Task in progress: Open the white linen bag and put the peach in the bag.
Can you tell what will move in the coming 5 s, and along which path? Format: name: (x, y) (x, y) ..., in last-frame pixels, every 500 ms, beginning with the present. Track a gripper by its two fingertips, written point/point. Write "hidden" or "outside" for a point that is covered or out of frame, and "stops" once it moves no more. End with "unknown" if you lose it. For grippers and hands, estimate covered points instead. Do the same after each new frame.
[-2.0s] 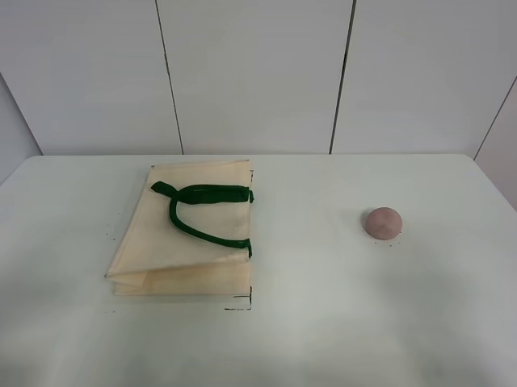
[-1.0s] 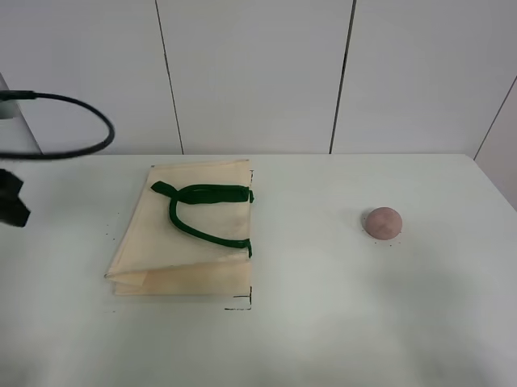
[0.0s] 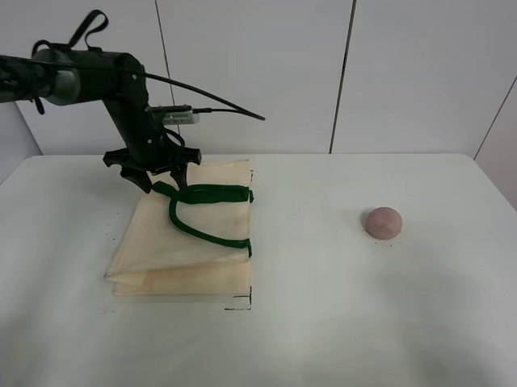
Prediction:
cream linen bag with green handles: (187, 229) (187, 229) (187, 229) (187, 228) (184, 225) (181, 217) (181, 209) stops
left gripper: (148, 193)/(183, 190) (155, 213)/(189, 212) (159, 220)/(189, 220) (168, 208)/(182, 208) (164, 151)/(173, 152) (160, 93)/(167, 94) (158, 69)/(165, 70) (155, 64)/(162, 65) stops
right gripper: outside outside outside outside outside outside outside (405, 214)/(466, 213) (378, 222)/(428, 219) (366, 229)/(410, 224) (377, 223)/(388, 221)

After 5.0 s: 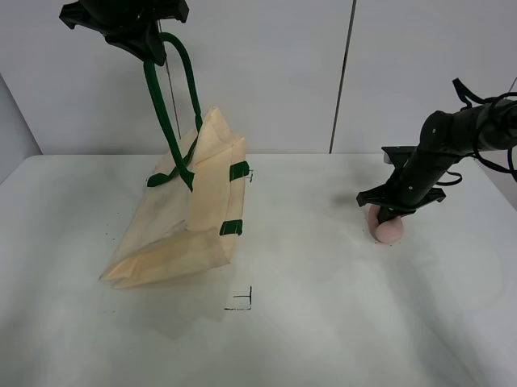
pink peach: (386, 223) (362, 154) (253, 145) (211, 189) (208, 201) (207, 206) stops
left gripper: (155, 64)/(162, 65) (155, 64)/(162, 65) (146, 51)/(153, 52) stops
right gripper: (378, 223)/(385, 221) (353, 157)/(360, 153) (244, 145)/(251, 143) (201, 185)/(209, 185) (203, 198)/(231, 192) (252, 197)/(297, 187) (327, 177)/(375, 174) (400, 178)/(452, 180) (416, 187)/(473, 188) outside outside

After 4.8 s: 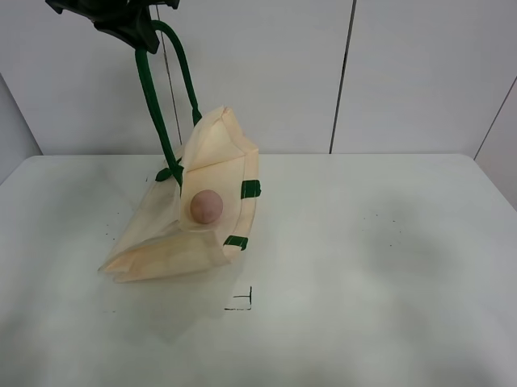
cream linen bag with green handles: (191, 205) (191, 205) (192, 209) (194, 225) (193, 229) stops
left gripper: (149, 52)/(155, 54) (149, 52)/(155, 54) (153, 63)/(159, 65) (168, 111)/(176, 112) (170, 156)/(192, 158) (149, 159)/(183, 165) (106, 176)/(139, 180) (59, 199)/(88, 199) (11, 222)/(38, 218) outside outside

